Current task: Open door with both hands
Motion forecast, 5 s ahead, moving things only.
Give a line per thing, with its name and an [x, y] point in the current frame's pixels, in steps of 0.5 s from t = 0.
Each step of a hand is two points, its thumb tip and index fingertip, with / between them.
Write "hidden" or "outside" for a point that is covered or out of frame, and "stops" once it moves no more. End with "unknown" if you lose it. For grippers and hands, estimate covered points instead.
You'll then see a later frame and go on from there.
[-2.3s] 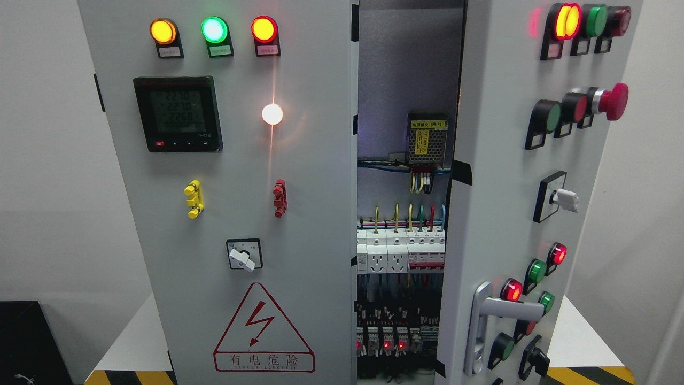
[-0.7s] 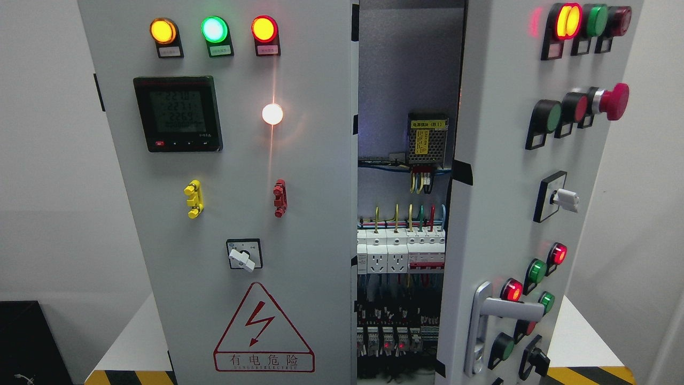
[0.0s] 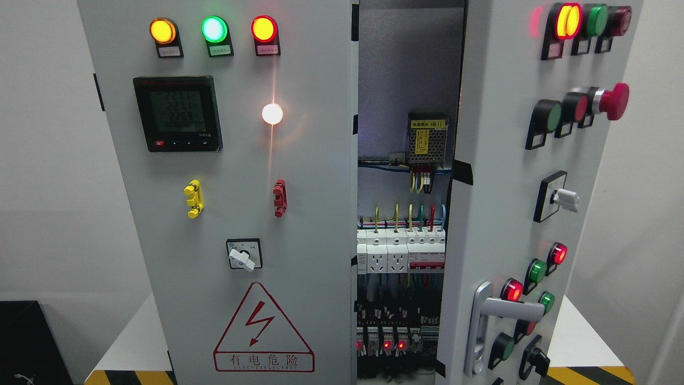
grey cabinet door with handle and push buttons: [529, 187] [529, 187] [529, 187] [529, 187] [529, 187] [529, 187] [529, 187] [529, 187] [545, 186] [578, 187] [604, 192]
left robot hand: outside outside outside [267, 322]/[331, 308] [272, 243]/[355, 236] [306, 203]/[398, 205] [349, 182]/[441, 192] [387, 183]/[470, 196] [417, 185]/[494, 201] [469, 200]/[550, 218] [546, 212]/[606, 236]

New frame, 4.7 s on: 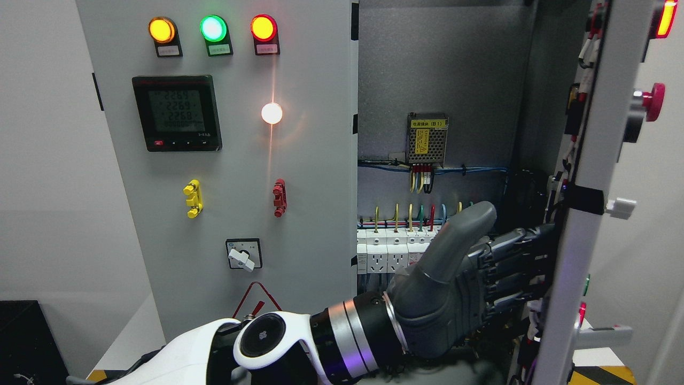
grey cabinet door with handle and push buttons: [591, 187] [613, 195] [635, 203] [637, 212] stops
left robot hand: [491, 206]/[574, 226] [585, 217]/[629, 244] [679, 227]/[683, 262] [683, 267]/[683, 310] [683, 249]/[683, 290] [683, 231]/[683, 269] [564, 231]/[640, 262] [426, 273]/[510, 292] outside outside outside

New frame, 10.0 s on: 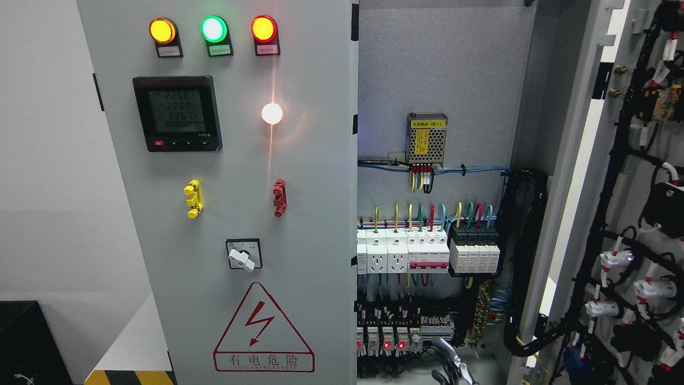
right robot hand: [462, 382]/[435, 340] [439, 332]/[414, 295] [420, 289]/[397, 257] [407, 255]/[388, 229] [397, 239]/[382, 220] [395, 227]/[379, 213] [395, 217]/[376, 207] [393, 213]/[371, 204] [391, 210]/[366, 201] [392, 209]/[364, 199] [394, 209]/[360, 200]

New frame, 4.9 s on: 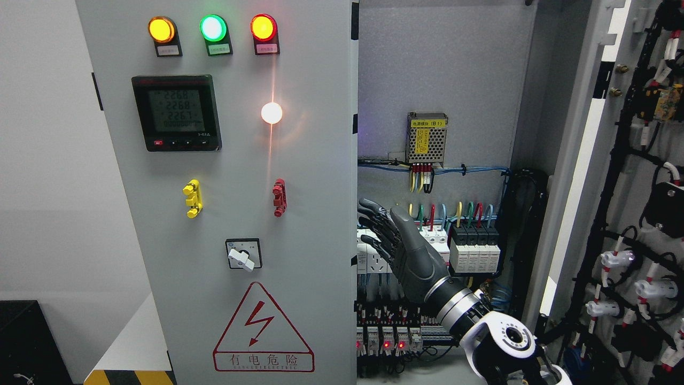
right robot hand: [393, 209]/[360, 200] [394, 210]/[360, 202] [393, 209]/[358, 202] [392, 208]/[355, 201] [391, 205]/[352, 199] [391, 204]/[351, 199] [388, 206]/[346, 201] [386, 205]/[344, 200] stops

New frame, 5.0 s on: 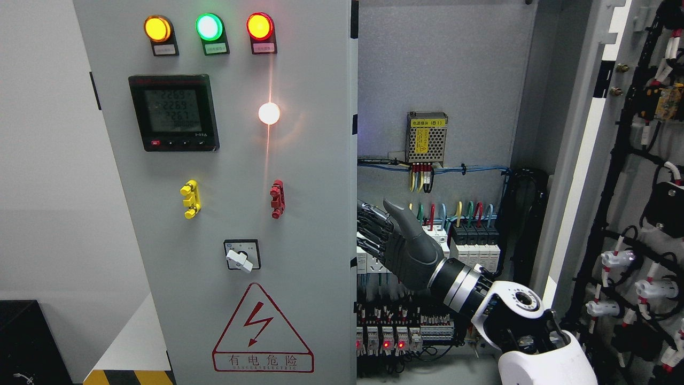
grey cabinet door with meter and warning sign: [237, 182] [237, 182] [236, 182] [221, 182] [161, 184] [109, 184] [80, 185] [79, 186] [78, 187] [77, 189] [74, 199]
right robot hand: [384, 200]/[340, 199] [384, 200]/[339, 199] [384, 200]/[339, 199] [383, 202]/[336, 201] [378, 211]/[329, 209] [353, 252]/[301, 250] [320, 308]/[265, 306] [296, 346]/[240, 345] outside outside outside

